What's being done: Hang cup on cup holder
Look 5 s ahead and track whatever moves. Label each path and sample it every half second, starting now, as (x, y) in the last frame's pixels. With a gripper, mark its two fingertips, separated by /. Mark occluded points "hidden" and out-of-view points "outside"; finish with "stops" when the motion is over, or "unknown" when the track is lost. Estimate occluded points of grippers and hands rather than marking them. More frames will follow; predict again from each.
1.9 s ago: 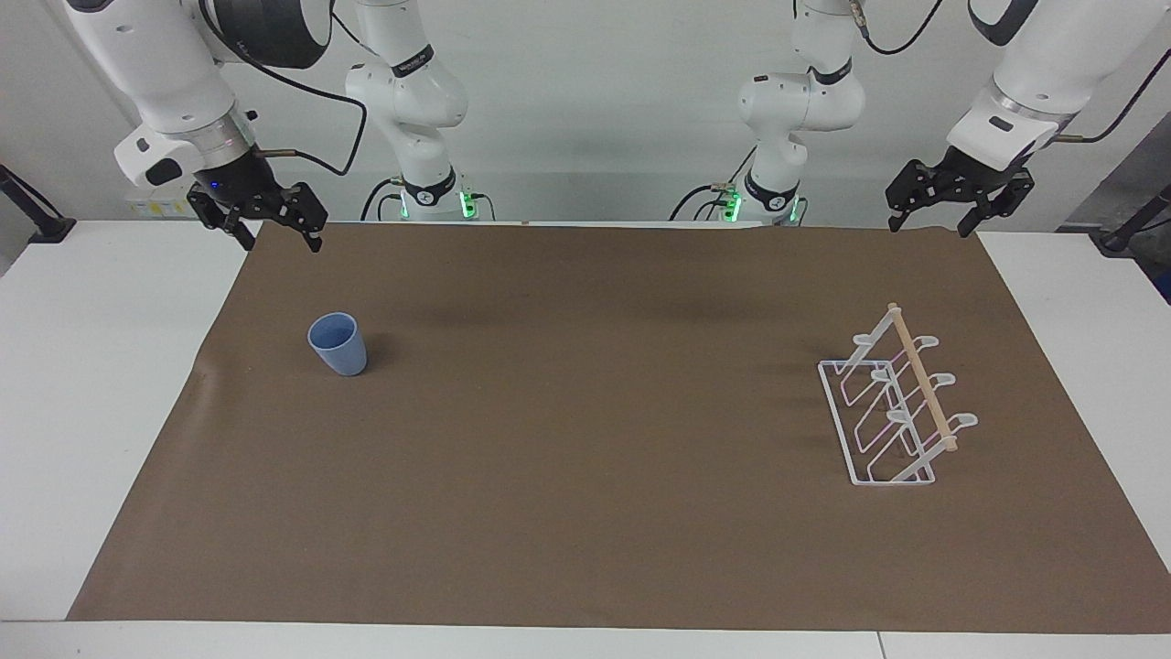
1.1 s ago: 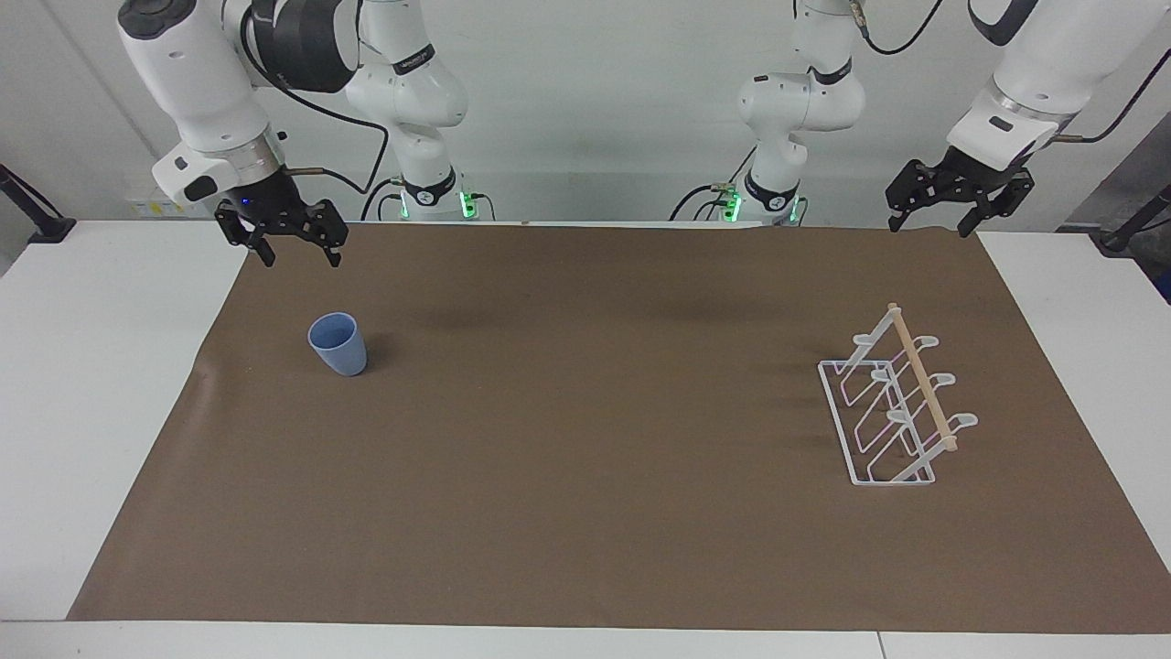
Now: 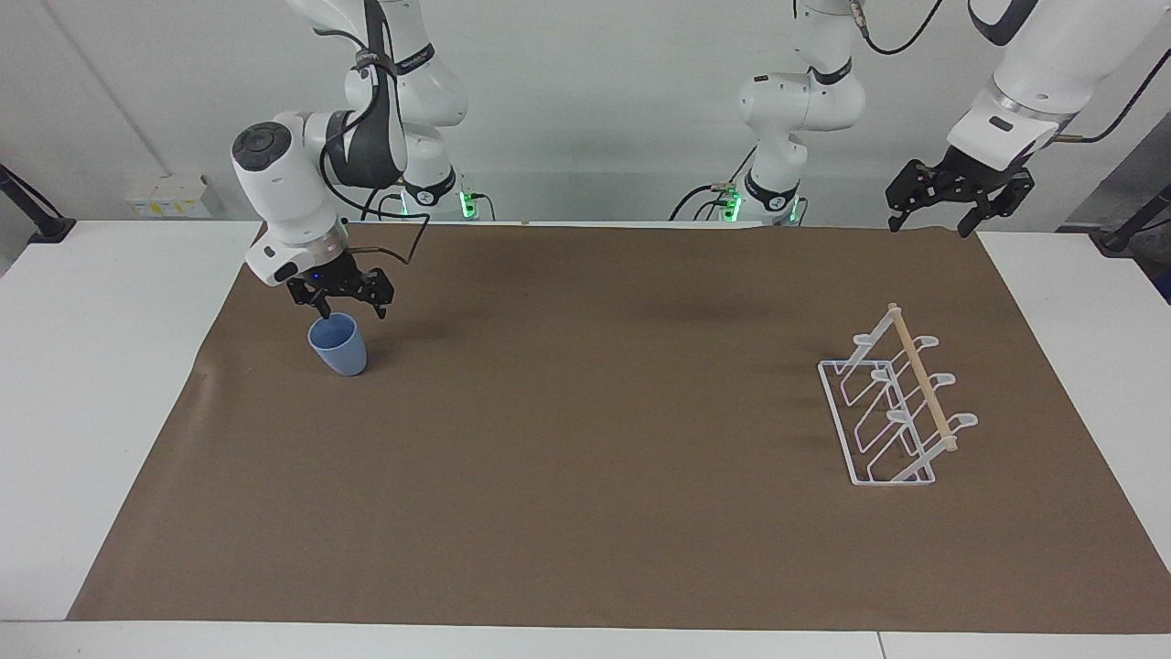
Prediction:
blue plastic cup: (339, 344) (339, 344) (339, 344) (346, 339) (340, 330) (314, 300) (352, 278) (478, 253) (582, 216) (638, 178) (670, 169)
robot's left gripper: (897, 225)/(962, 229) (897, 225)/(962, 229) (897, 225)/(962, 229) (897, 225)/(962, 229) (895, 223)/(959, 227) (895, 223)/(959, 227) (892, 221)/(956, 225) (890, 219)/(954, 224) (853, 205)/(914, 223) (809, 174)/(856, 214) (781, 172)/(806, 222)
robot's right gripper: (332, 316)/(384, 317) (343, 335)/(392, 336) (348, 338)/(393, 339) (369, 338)/(376, 339) (365, 328)/(369, 328) (329, 293)/(333, 293) (379, 269)/(383, 268) (505, 238)/(508, 237) (616, 204)/(619, 203) (667, 175)/(670, 175) (691, 177)/(693, 178)

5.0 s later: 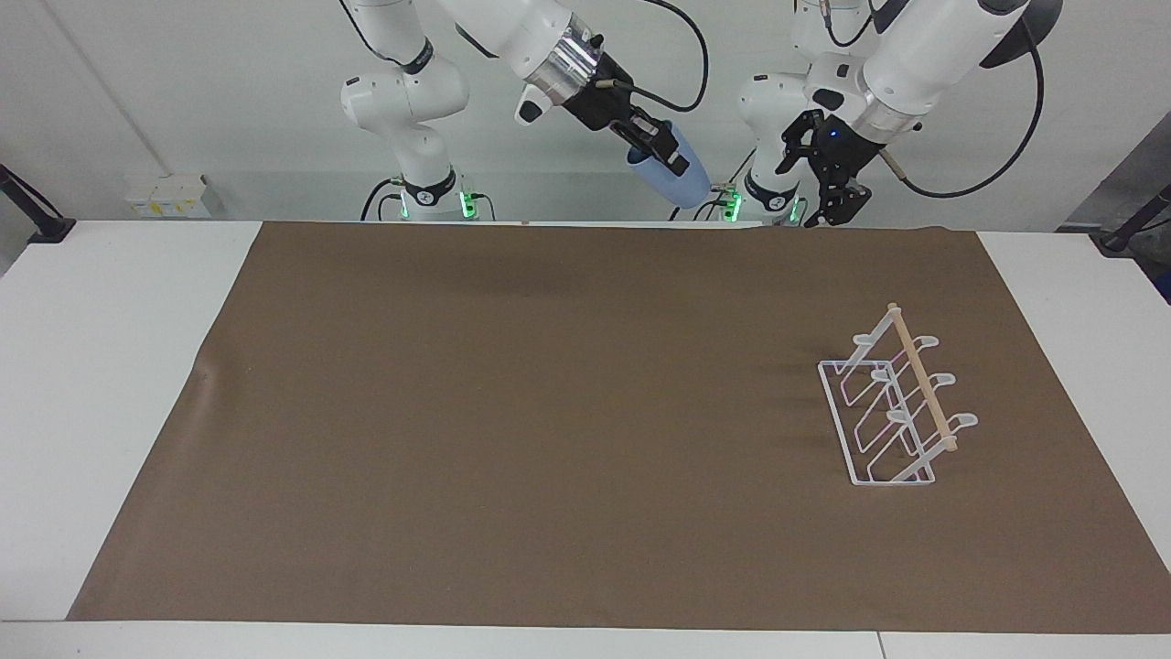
blue plastic cup: (670, 168) (677, 174) (677, 176) (674, 177) (672, 178) (671, 178) (671, 178) (671, 178) (669, 176) (672, 176) (724, 199)
robot's left gripper: (784, 173)/(811, 222) (747, 177)/(761, 227) (713, 181)/(726, 228) (694, 176)/(707, 221) (695, 174)/(711, 219) (688, 177)/(706, 221) (669, 168)/(684, 210) (665, 169)/(677, 206) (665, 168)/(677, 205) (668, 170)/(679, 205) (714, 194)/(726, 227)

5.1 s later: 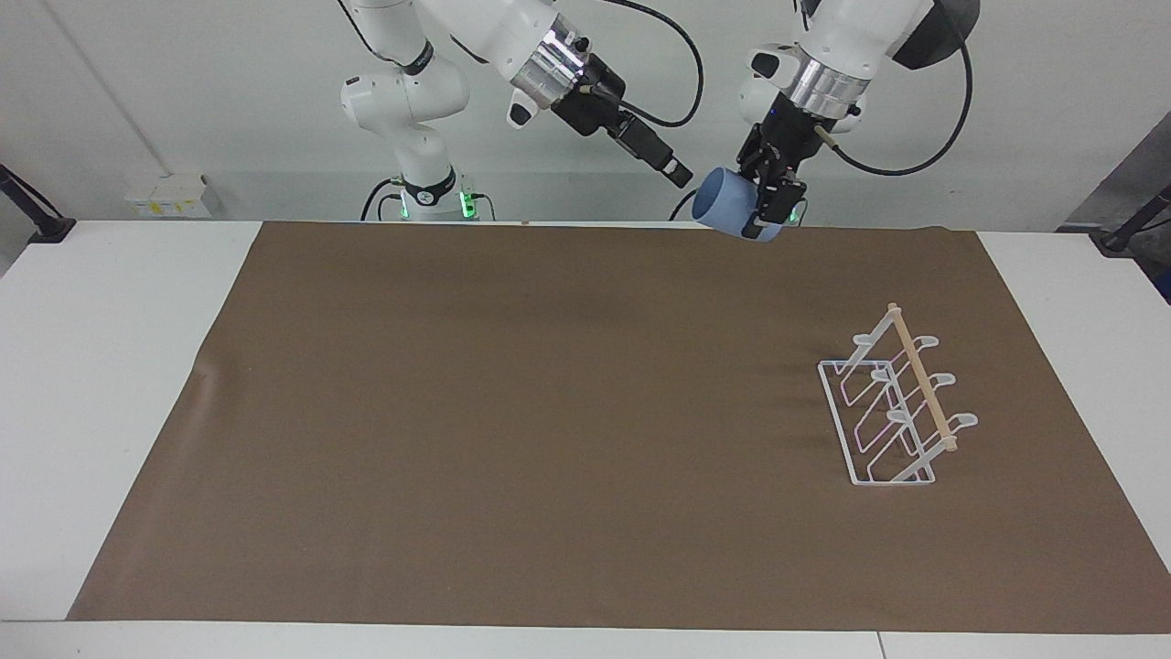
blue plastic cup: (737, 205) (834, 223) (890, 247) (923, 302) (932, 343) (930, 359) (929, 366) (934, 370) (930, 381) (887, 424) (873, 436)
robot's left gripper: (735, 202)/(748, 234) (835, 215)/(861, 245) (893, 234)/(927, 263) (930, 289)/(964, 326) (934, 334)/(965, 374) (927, 342)/(962, 379) (925, 343)/(958, 380) (935, 348)/(965, 385) (932, 360)/(956, 398) (925, 361)/(954, 408) (920, 361)/(950, 408)
robot's right gripper: (673, 172)/(693, 189) (673, 170)/(694, 187) (666, 179)/(694, 184) (633, 215)/(668, 203) (566, 256)/(602, 247) (496, 285)/(544, 276) (399, 276)/(462, 266) (357, 265)/(418, 258) (342, 265)/(403, 261) (270, 274)/(335, 267) (263, 274)/(329, 267)

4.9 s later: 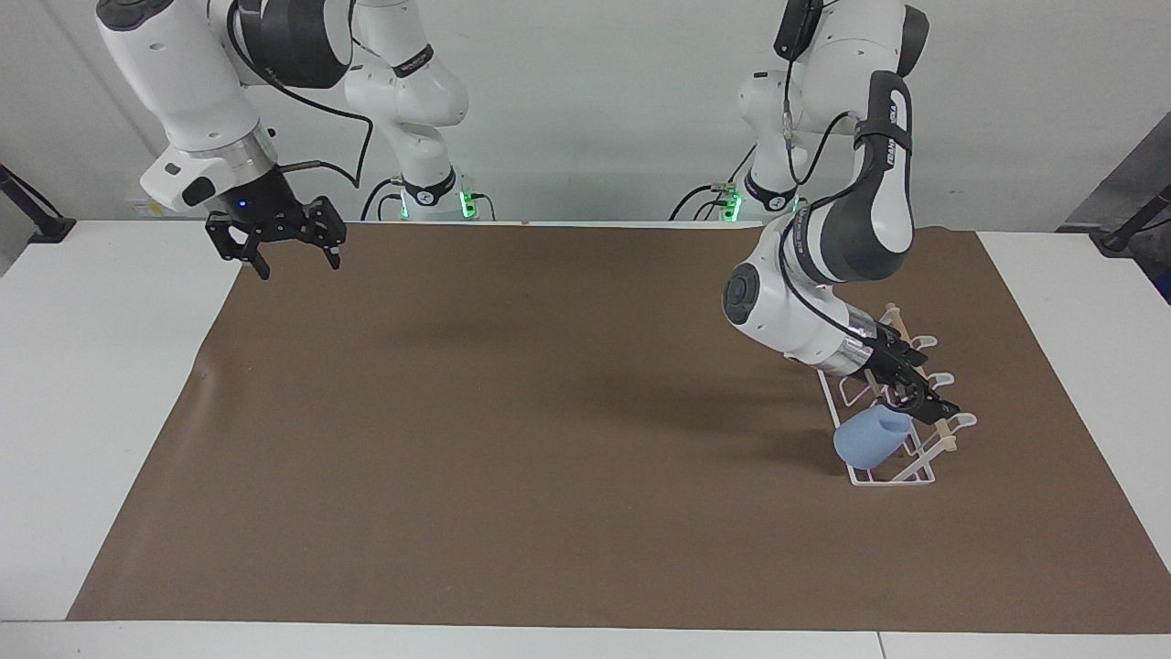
robot's left gripper: (925, 362)/(954, 409) (897, 340)/(936, 383) (904, 294)/(961, 331) (888, 268)/(954, 294) (895, 284)/(966, 288) (890, 282)/(959, 286) (889, 277)/(957, 281) (889, 277)/(957, 281) (889, 277)/(957, 280) (891, 272)/(959, 276) (887, 267)/(953, 272)

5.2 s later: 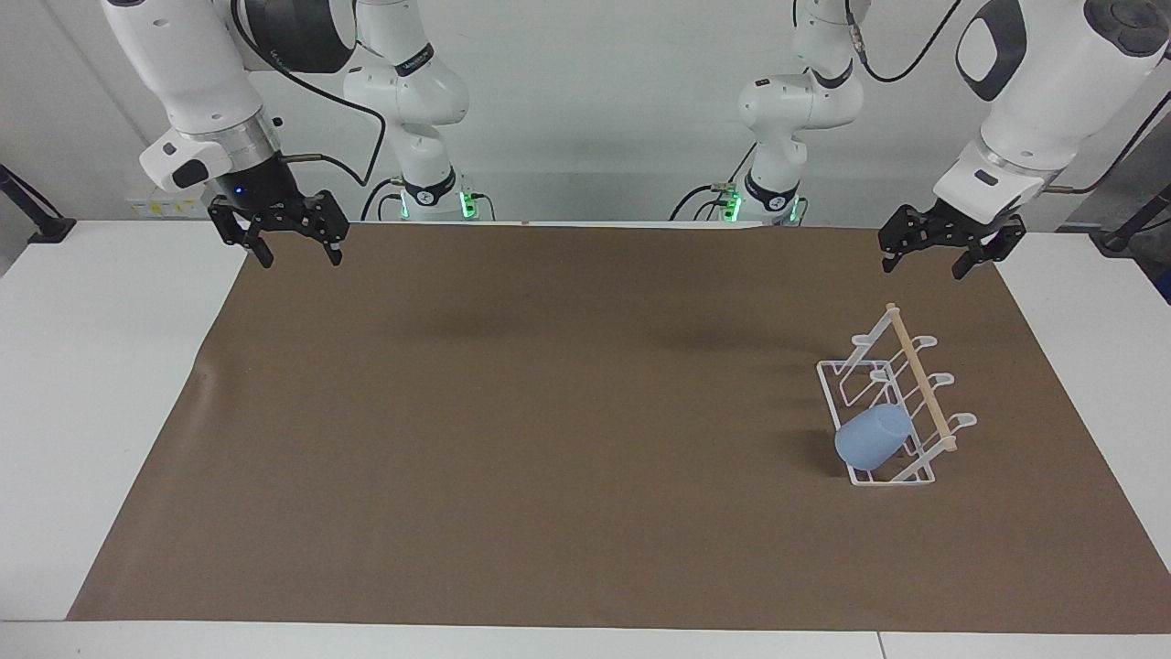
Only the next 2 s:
robot's left gripper: (891, 266)/(956, 271) (901, 249)/(967, 254) (907, 235)/(974, 239) (916, 218)/(983, 224) (912, 216)/(979, 223)

